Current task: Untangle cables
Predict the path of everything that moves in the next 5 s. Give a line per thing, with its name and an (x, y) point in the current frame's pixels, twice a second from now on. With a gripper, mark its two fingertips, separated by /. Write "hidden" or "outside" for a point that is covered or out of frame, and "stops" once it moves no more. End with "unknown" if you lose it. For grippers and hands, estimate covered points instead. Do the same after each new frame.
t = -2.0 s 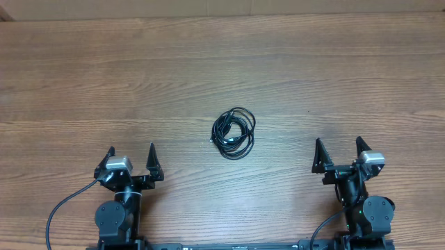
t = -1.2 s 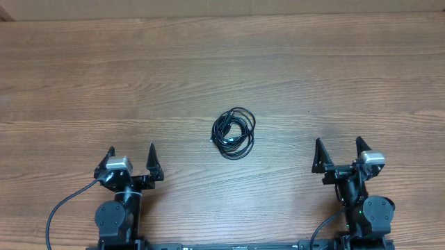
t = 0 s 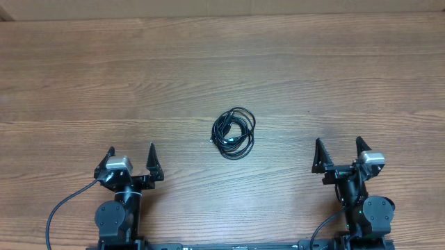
black cable bundle: (233, 133) (233, 133) (233, 133) (233, 133) (233, 133) (233, 133) (233, 133) (233, 133) (232, 134) (238, 127) (257, 125)
robot's left gripper: (115, 148)/(151, 145) (114, 150)/(151, 146) (112, 149)/(149, 144) (111, 145)/(149, 139) (126, 113)/(161, 108) (173, 115)/(206, 118) (191, 119)/(219, 123) (206, 125)/(220, 126) (208, 130)/(217, 131) (219, 127)/(219, 127) (245, 113)/(245, 113)
robot's right gripper: (319, 140)/(355, 138) (319, 140)/(355, 138) (326, 140)/(363, 141) (322, 132)/(358, 137) (313, 123)/(346, 128) (312, 124)/(345, 129) (312, 125)/(345, 130) (312, 125)/(345, 130) (312, 125)/(345, 130) (309, 123)/(339, 126) (281, 119)/(302, 118)

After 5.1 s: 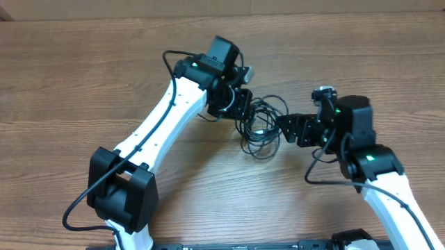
black cable bundle: (261, 125) (237, 116) (238, 112) (249, 124) (237, 122) (258, 132) (218, 143) (228, 120) (239, 113) (209, 140) (243, 109)
robot's left gripper: (248, 116)/(248, 116) (226, 109)/(226, 109) (228, 102)/(228, 102) (239, 118)/(239, 118) (230, 114)/(230, 114) (238, 121)/(239, 121) (196, 107)/(196, 107) (246, 71)/(246, 71) (246, 80)/(246, 80) (225, 65)/(225, 65) (243, 79)/(245, 80)
robot's right gripper: (279, 119)/(299, 119) (294, 127)/(303, 130) (263, 116)/(275, 117) (283, 122)/(296, 124) (262, 116)/(274, 118) (279, 131)/(296, 135) (291, 124)/(316, 131) (246, 118)/(267, 113) (270, 115)/(277, 116) (256, 117)/(270, 118) (238, 114)/(247, 110)

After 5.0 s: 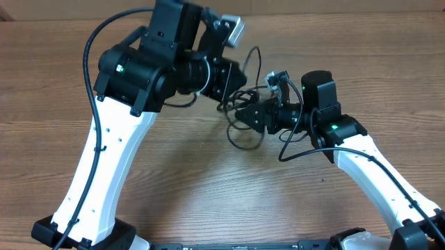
black cable bundle: (243, 109) (239, 122) (237, 122) (236, 122) (236, 122) (236, 123) (238, 127) (241, 127) (245, 125) (247, 120) (249, 114)
robot's left gripper: (243, 79)/(245, 80) (204, 89)/(225, 94) (207, 114)/(221, 113) (207, 137)/(219, 129) (210, 139)/(220, 131) (214, 137)/(217, 135) (216, 143)/(217, 143) (228, 125)/(228, 125) (243, 103)/(243, 103) (258, 79)/(258, 79) (227, 95)/(227, 95)
robot's right gripper: (238, 114)/(247, 110) (265, 137)/(276, 138) (256, 128)/(276, 127) (256, 129)/(276, 129) (257, 130)/(276, 130) (257, 130)/(276, 130) (257, 132)/(277, 132) (257, 132)/(278, 133) (258, 133)/(277, 133) (257, 120)/(270, 119) (270, 117)/(270, 117)

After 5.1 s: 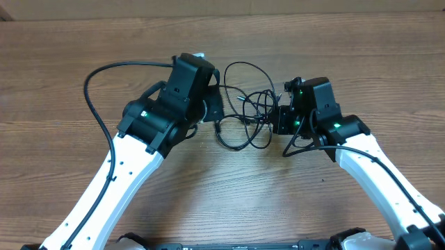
black cable bundle: (249, 113) (241, 107) (212, 119) (199, 125) (199, 125) (200, 124) (205, 116) (228, 99) (257, 122) (244, 123) (231, 125)
robot's left gripper: (209, 100)/(209, 100) (158, 108)/(158, 108) (142, 103)/(142, 103) (145, 108)/(171, 98) (169, 116)/(189, 112) (171, 114)/(190, 113) (188, 115)/(188, 115) (223, 83)/(223, 83) (258, 99)/(258, 99) (197, 75)/(197, 75) (179, 74)/(187, 73)
robot's right gripper: (272, 115)/(272, 115) (301, 81)/(301, 81) (329, 89)/(336, 91) (300, 98)/(322, 100) (296, 101)/(320, 102) (296, 101)/(320, 103) (295, 101)/(321, 103) (269, 102)/(294, 100) (259, 103)/(283, 101) (293, 102)/(326, 112) (275, 115)/(305, 120)

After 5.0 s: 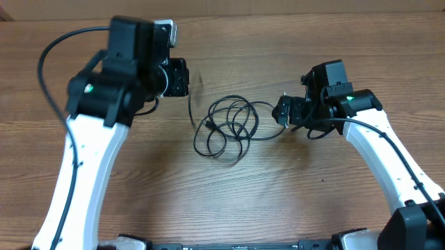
black cable bundle: (231, 125) (227, 130) (227, 130) (228, 130) (236, 101) (249, 104) (252, 106) (252, 106) (237, 118) (236, 109) (253, 121)
robot's left gripper: (179, 74)/(187, 73) (192, 93)/(215, 92) (220, 108)/(238, 109) (233, 119)/(234, 119) (245, 66)/(245, 66) (250, 33)/(250, 33) (253, 38)/(253, 38) (256, 47)/(256, 47) (224, 70)/(224, 70) (245, 60)/(245, 60) (251, 57)/(251, 57)
robot's right gripper: (275, 115)/(305, 120) (286, 115)/(316, 123) (288, 119)/(318, 127) (298, 120)/(328, 131) (299, 115)/(329, 125) (299, 91)/(329, 95) (278, 94)/(303, 86) (288, 84)/(314, 84) (322, 78)/(358, 93) (264, 106)/(283, 94) (264, 105)/(269, 99)

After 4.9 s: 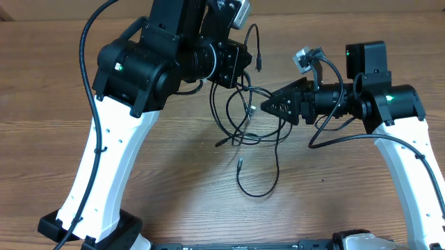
black cable bundle: (250, 122) (265, 114) (281, 106) (296, 106) (314, 109) (316, 112) (287, 109) (223, 127) (205, 143) stops
robot's left gripper: (250, 58)/(250, 58) (236, 69)/(236, 69) (171, 79)/(172, 79) (98, 66)/(98, 66) (41, 67)/(41, 67) (3, 75)/(3, 75) (60, 48)/(60, 48) (89, 56)/(120, 40) (162, 75)/(194, 74) (188, 109)/(216, 106) (166, 129)/(201, 120)
robot's right gripper: (264, 106)/(271, 97) (272, 101)/(272, 101) (339, 97)/(339, 97) (373, 99)/(374, 99) (436, 117)/(436, 117) outside (358, 80)/(358, 80) (294, 93)/(297, 92) (312, 101)/(335, 99) (324, 101)/(359, 104) (324, 100)/(358, 106)

